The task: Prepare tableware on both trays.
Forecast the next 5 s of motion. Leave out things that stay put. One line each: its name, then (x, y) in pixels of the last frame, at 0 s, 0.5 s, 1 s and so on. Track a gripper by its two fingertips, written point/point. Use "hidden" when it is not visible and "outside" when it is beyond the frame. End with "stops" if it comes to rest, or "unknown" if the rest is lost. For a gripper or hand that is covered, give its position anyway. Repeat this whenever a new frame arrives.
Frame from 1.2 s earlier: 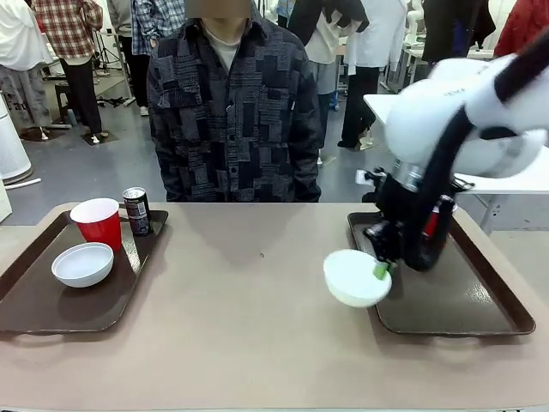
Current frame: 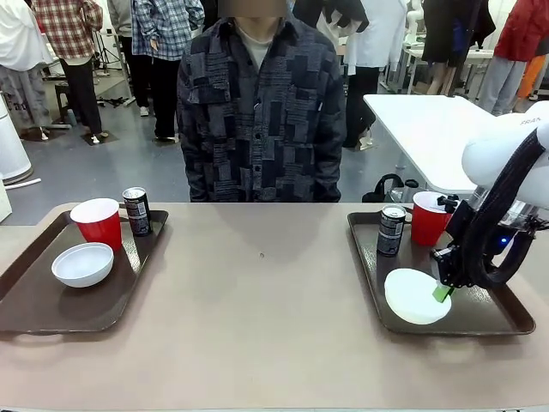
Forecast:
white bowl: (418, 296) (437, 294) (443, 288) stops
robot's right gripper: (441, 301)/(439, 301) (469, 295)/(468, 295) (478, 293)/(456, 291) (496, 280)/(453, 277) (518, 275)/(470, 271) (520, 274)/(472, 270) (521, 275)/(472, 271) (523, 267)/(476, 261) outside outside outside

